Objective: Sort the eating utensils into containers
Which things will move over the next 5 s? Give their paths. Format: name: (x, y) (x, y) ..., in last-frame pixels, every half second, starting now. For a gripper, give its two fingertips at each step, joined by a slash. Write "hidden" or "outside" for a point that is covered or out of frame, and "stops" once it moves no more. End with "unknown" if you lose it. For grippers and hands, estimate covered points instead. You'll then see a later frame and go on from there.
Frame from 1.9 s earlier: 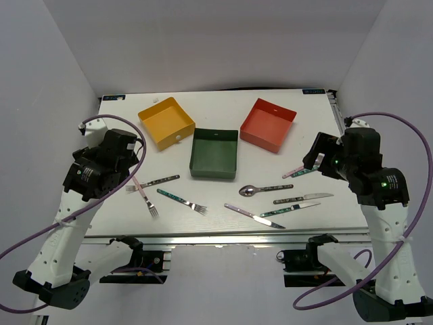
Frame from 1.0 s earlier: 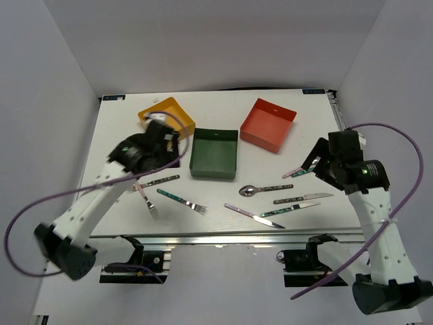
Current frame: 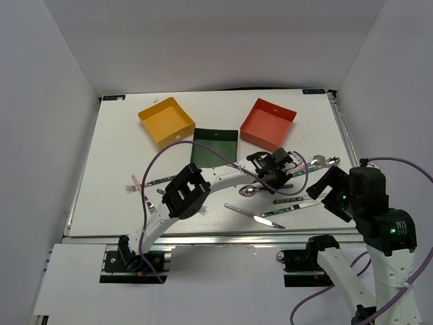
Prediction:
dark-handled spoon: (266, 190) (264, 182) (243, 154) (214, 138) (210, 147) (212, 151) stops
teal-handled spoon: (316, 167) (316, 167) (316, 167) (316, 167) (316, 167) (316, 167) (316, 167) (316, 167) (315, 168) (315, 167) (276, 144)
robot's left gripper: (268, 182)/(275, 190) (270, 187)/(272, 189) (261, 147)/(263, 148) (220, 119)/(222, 120) (213, 141)/(215, 142) (215, 140)/(222, 145) (203, 127)/(225, 131) (173, 148)/(197, 148) (169, 154)/(193, 155) (168, 153)/(192, 156) (165, 149)/(189, 151)
robot's right gripper: (309, 189)/(329, 203) (309, 189)/(330, 202) (304, 184)/(324, 197) (299, 179)/(319, 191) (299, 179)/(319, 191) (298, 177)/(318, 189) (298, 174)/(316, 185) (305, 174)/(314, 180) (304, 166)/(312, 172) (305, 170)/(311, 174) (306, 168)/(307, 169)

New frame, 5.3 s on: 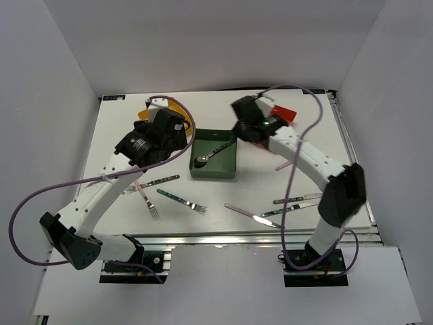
teal-handled spoon: (246, 127) (217, 143) (218, 154) (219, 158) stops
pink-handled spoon: (297, 159) (297, 159) (297, 159) hidden hidden (297, 161) (282, 154) (225, 130) (213, 148) (213, 155) (213, 156)
robot's left gripper: (152, 143)/(178, 139) (149, 143)/(175, 139) (146, 149)/(173, 146) (147, 150)/(174, 147) (150, 152)/(176, 150) (151, 155)/(177, 154) (153, 156)/(178, 155) (153, 149)/(179, 147) (148, 149)/(174, 147) (147, 154)/(173, 152) (149, 154)/(175, 149)
robot's right gripper: (238, 131)/(239, 132) (209, 146)/(210, 147) (205, 147)/(214, 155) (255, 130)/(267, 146) (286, 155)/(297, 167) (293, 159)/(298, 164) (295, 159)/(295, 159) (223, 128)/(224, 128) (212, 147)/(213, 148) (206, 143)/(216, 152) (212, 140)/(230, 141)

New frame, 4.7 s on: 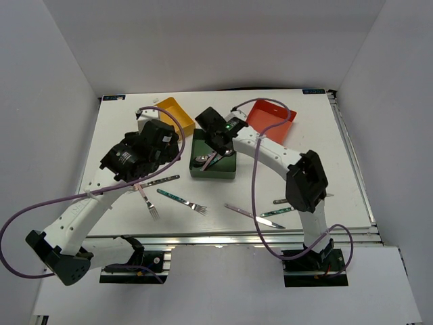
pink-handled knife: (255, 216) (255, 216) (255, 216) (251, 221) (241, 185) (254, 122) (270, 108) (273, 115) (265, 124) stops
robot's left gripper: (146, 154)/(172, 150) (148, 155)/(174, 149) (152, 160)/(177, 155) (152, 163)/(177, 159) (152, 163)/(177, 160) (153, 161)/(178, 157) (152, 170)/(176, 166) (153, 168)/(178, 164) (153, 168)/(178, 165) (154, 168)/(179, 166) (155, 170)/(180, 170)
robot's right gripper: (206, 136)/(218, 146) (226, 176)/(240, 169) (231, 214)/(240, 203) (232, 213)/(234, 211) (219, 198)/(221, 197) (255, 99)/(257, 99) (274, 94)/(275, 94) (270, 97)/(278, 97) (278, 107)/(295, 110) (285, 150)/(302, 160) (295, 193)/(299, 200)

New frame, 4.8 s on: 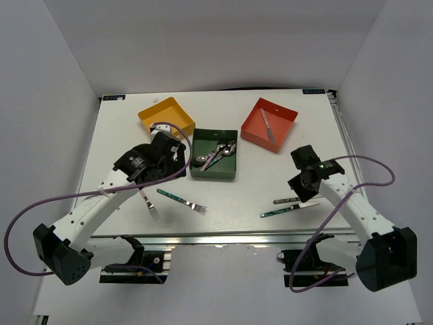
dark-handled knife: (303, 198) (303, 198) (303, 198) (300, 179) (292, 128) (283, 123) (274, 122) (267, 125) stops
teal-handled knife: (290, 209) (290, 209) (290, 209) (290, 209) (290, 209) (290, 209) (290, 209) (290, 209) (290, 209) (290, 209) (275, 200)
robot's left gripper: (155, 170)/(180, 169) (155, 171)/(180, 171) (153, 174)/(178, 175) (153, 175)/(178, 176) (151, 175)/(175, 175) (146, 176)/(172, 175) (148, 175)/(173, 175) (159, 171)/(183, 173) (252, 178)/(271, 193) (268, 206)/(279, 219) (269, 211)/(269, 211)
robot's right gripper: (294, 188)/(300, 197) (294, 199)/(297, 205) (291, 197)/(294, 203) (287, 190)/(288, 191) (283, 130)/(284, 131) (273, 126)/(274, 125) (275, 126)/(278, 126) (278, 116)/(300, 120) (305, 143)/(325, 157) (316, 149)/(338, 164) (311, 148)/(332, 163)

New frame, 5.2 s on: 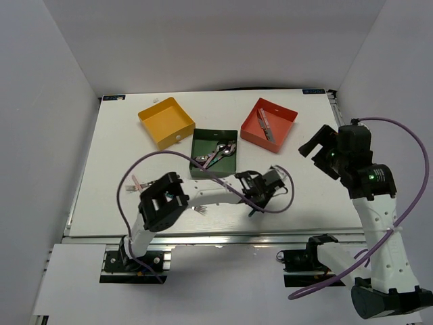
teal-handled knife: (268, 195) (271, 156) (272, 148) (274, 128) (276, 105) (270, 117) (268, 124) stops
robot's left gripper: (259, 205)/(259, 205) (264, 166)/(264, 166) (266, 167)/(266, 167) (252, 155)/(274, 160) (197, 151)/(222, 151) (183, 161)/(209, 160) (170, 162)/(195, 156) (138, 178)/(157, 165) (150, 181)/(163, 168) (172, 203)/(183, 193) (178, 201)/(179, 200)
robot's right gripper: (302, 148)/(320, 163) (275, 144)/(287, 157) (269, 150)/(275, 156) (264, 139)/(265, 140) (274, 108)/(275, 108) (272, 121)/(277, 121) (268, 118)/(282, 117) (216, 168)/(234, 159) (226, 187)/(243, 178) (230, 192)/(247, 183) (233, 196)/(250, 186)

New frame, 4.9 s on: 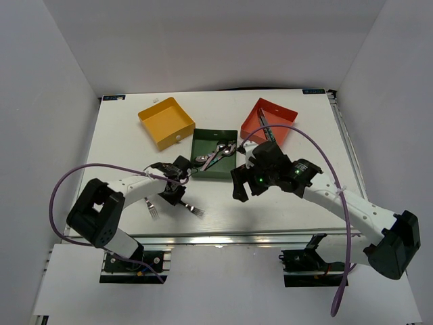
teal-handled fork: (181, 202) (173, 157) (157, 117) (156, 111) (163, 117) (164, 122) stops
pink-handled fork: (145, 197) (145, 197) (145, 197) (145, 197) (145, 197) (145, 197) (145, 197) (145, 197) (144, 195) (146, 171) (159, 133)
robot's left gripper: (177, 202)/(178, 199) (186, 163)/(186, 163) (151, 103)/(152, 102) (154, 96)/(155, 96) (162, 108)/(164, 108) (153, 108)/(170, 107) (132, 150)/(149, 136) (138, 203)/(148, 194) (143, 199)/(146, 196) (147, 178)/(147, 178) (165, 126)/(165, 126)
robot's right gripper: (233, 196)/(250, 186) (234, 195)/(250, 184) (239, 196)/(255, 185) (251, 202)/(271, 195) (248, 198)/(269, 193) (245, 196)/(266, 190) (233, 187)/(252, 181) (225, 190)/(243, 182) (226, 192)/(243, 183) (225, 193)/(242, 184) (224, 189)/(241, 181)

